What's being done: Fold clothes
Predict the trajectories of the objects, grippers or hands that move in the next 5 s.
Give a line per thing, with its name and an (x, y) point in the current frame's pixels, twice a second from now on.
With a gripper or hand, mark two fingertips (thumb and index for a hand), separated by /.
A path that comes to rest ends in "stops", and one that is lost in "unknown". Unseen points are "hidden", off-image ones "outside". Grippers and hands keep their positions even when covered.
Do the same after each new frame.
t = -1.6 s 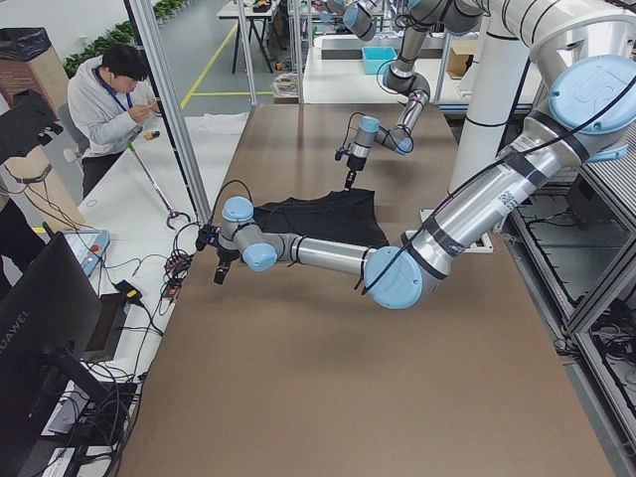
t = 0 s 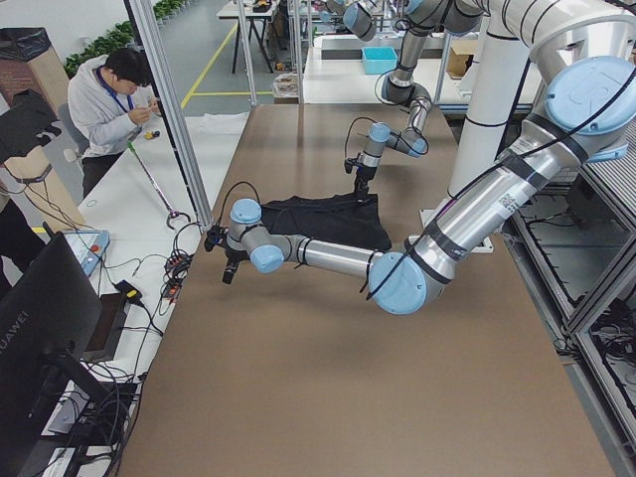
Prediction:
right gripper: (358, 202)/(363, 202) (366, 202)/(372, 202) (367, 201)/(373, 201) (368, 201)/(373, 201) (369, 201)/(373, 201) (369, 199)/(373, 199) (368, 197)/(372, 197) (369, 195)/(372, 195) (374, 194)/(377, 194) (367, 195)/(371, 195) (342, 199)/(347, 199)
hand on the left: (147, 109)/(152, 109) (147, 109)/(152, 110) (146, 110)/(150, 112) (142, 116)/(146, 119) (138, 126)/(142, 129) (140, 124)/(144, 127) (145, 117)/(150, 119) (149, 112)/(154, 113) (148, 112)/(153, 113) (146, 113)/(151, 115) (142, 118)/(146, 120)

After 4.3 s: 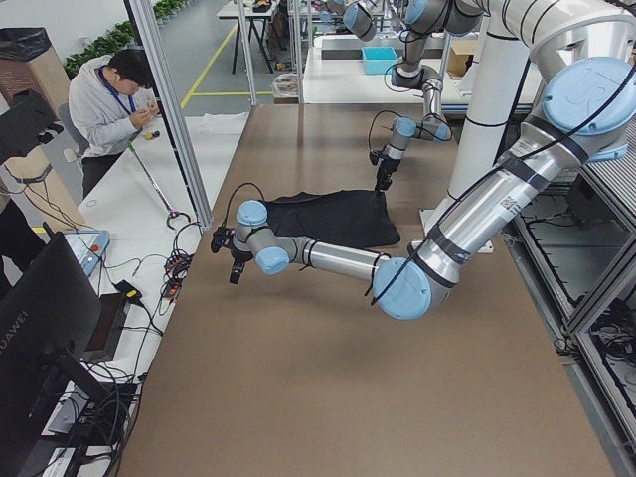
left gripper: (233, 283)/(236, 281) (235, 283)/(238, 281) (237, 283)/(240, 281) (238, 281)/(241, 279) (240, 280)/(243, 278) (250, 278)/(253, 275) (294, 274)/(297, 271) (317, 268)/(320, 264) (335, 260)/(337, 256) (350, 253)/(352, 249) (350, 251)/(352, 248)
right gripper: (377, 194)/(381, 194) (351, 197)/(356, 197) (327, 200)/(332, 200) (315, 196)/(319, 196) (302, 192)/(306, 191) (292, 189)/(296, 188) (290, 190)/(294, 190) (291, 192)/(295, 192) stops
hand on the left: (148, 111)/(153, 113) (143, 116)/(148, 118) (139, 120)/(143, 123) (140, 121)/(144, 123) (141, 121)/(145, 123) (142, 122)/(146, 124) (139, 125)/(143, 127) (138, 128)/(143, 131) (139, 132)/(143, 136) stops
hand on the right: (151, 106)/(149, 103) (149, 109)/(146, 109) (147, 111)/(144, 114) (148, 112)/(145, 115) (149, 112)/(146, 116) (149, 112)/(147, 115) (152, 108)/(149, 110) (151, 102)/(149, 102) (149, 95)/(148, 91) (148, 89)/(147, 82) (146, 88)/(145, 81)

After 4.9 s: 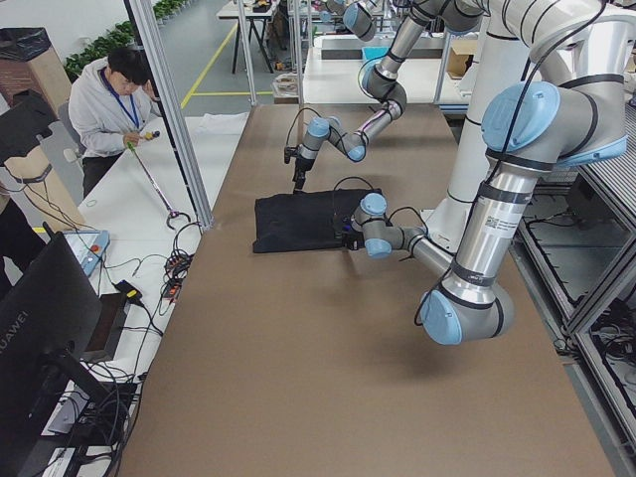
left gripper: (350, 250)/(352, 247) (352, 254)/(354, 251) (354, 257)/(356, 254) (354, 261)/(355, 258) (354, 264)/(355, 261) (364, 267)/(364, 263) (386, 268)/(385, 263) (402, 267)/(399, 262) (401, 264)/(399, 259) (398, 262)/(396, 257) (397, 259)/(395, 256)
right gripper: (295, 194)/(298, 194) (295, 194)/(298, 194) (296, 195)/(299, 195) (299, 197)/(303, 197) (302, 200)/(306, 200) (305, 202)/(309, 202) (307, 203)/(311, 203) (309, 205)/(313, 205) stops

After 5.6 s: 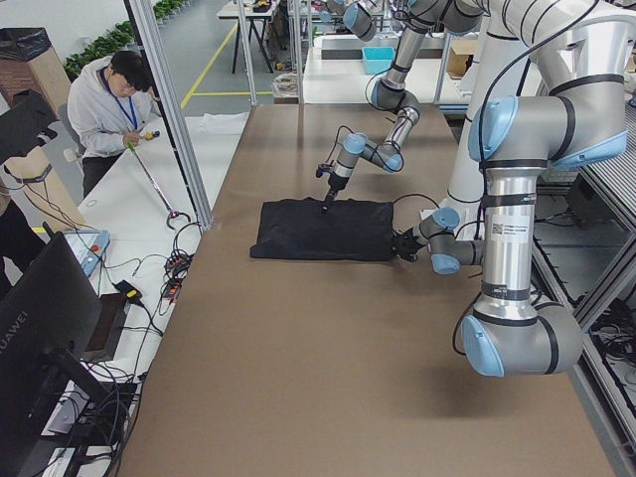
black T-shirt: (325, 230) (325, 230) (325, 230) (325, 230) (324, 230) (324, 229) (323, 229) (328, 226) (334, 222) (339, 219) (328, 220)
left gripper: (396, 257)/(395, 254) (394, 257)/(393, 255) (393, 257)/(392, 255) (392, 257)/(391, 255) (392, 257)/(391, 255) (391, 257)/(390, 255) (391, 257)/(390, 255) (391, 242)/(390, 240) (391, 223)/(390, 221) (387, 207)/(387, 204) (354, 207)/(355, 205)
right gripper: (322, 212)/(326, 212) (339, 211)/(343, 211) (356, 211)/(360, 211) (371, 211)/(375, 211) (370, 211)/(374, 211) (370, 211)/(373, 211) (369, 208)/(372, 208) (373, 198)/(376, 198) (379, 186)/(382, 186) (381, 175)/(384, 175) (360, 173)/(363, 173)
hand on the left: (138, 134)/(143, 138) (138, 134)/(143, 138) (138, 134)/(143, 138) (138, 134)/(143, 138) (138, 134)/(143, 138) (138, 134)/(143, 138) (138, 134)/(143, 138) (140, 128)/(145, 131) (143, 120)/(148, 122) (146, 112)/(151, 114) (146, 114)/(151, 116)
hand on the right: (151, 92)/(150, 86) (150, 92)/(149, 86) (150, 92)/(149, 86) (149, 92)/(148, 86) (150, 92)/(149, 86) (150, 92)/(149, 86) (151, 92)/(150, 86) (151, 96)/(150, 91) (152, 100)/(150, 96) (152, 104)/(150, 101) (153, 105)/(151, 102)

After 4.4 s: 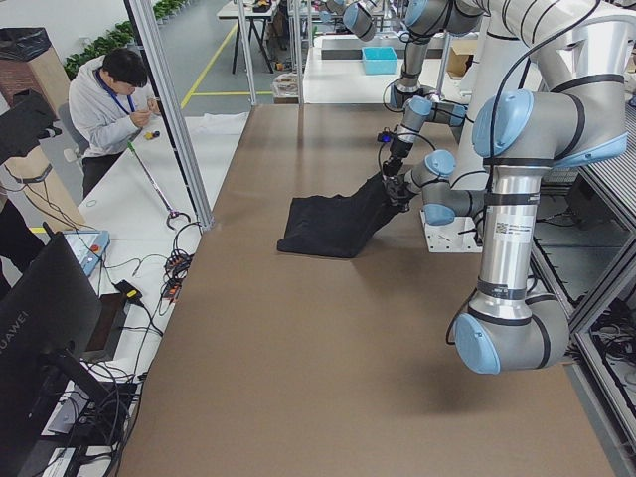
black T-shirt: (340, 219) (330, 220) (320, 221) (316, 221) (314, 223) (312, 225) (304, 227) stops
left gripper: (392, 207)/(391, 204) (358, 207)/(359, 205) (325, 207)/(328, 206) (305, 208)/(308, 207) (299, 212)/(302, 211) (293, 216)/(296, 215) (295, 213)/(300, 212) (290, 234)/(295, 232) (285, 255)/(290, 252) (265, 321)/(270, 317) (265, 389)/(269, 384)
right gripper: (384, 175)/(387, 175) (362, 173)/(365, 173) (341, 171)/(344, 171) (320, 176)/(323, 176) (310, 181)/(313, 181) (299, 186)/(302, 186) (297, 186)/(301, 186) (294, 185)/(298, 185) (292, 184)/(296, 184) (293, 147)/(298, 147) (304, 112)/(310, 112)
hand on the left: (146, 112)/(151, 114) (146, 114)/(151, 116) (146, 115)/(151, 117) (150, 115)/(155, 118) (151, 113)/(156, 116) (151, 111)/(156, 113) (152, 114)/(157, 117) (152, 114)/(157, 117) (151, 114)/(156, 117) (141, 119)/(145, 123) (132, 128)/(136, 131)

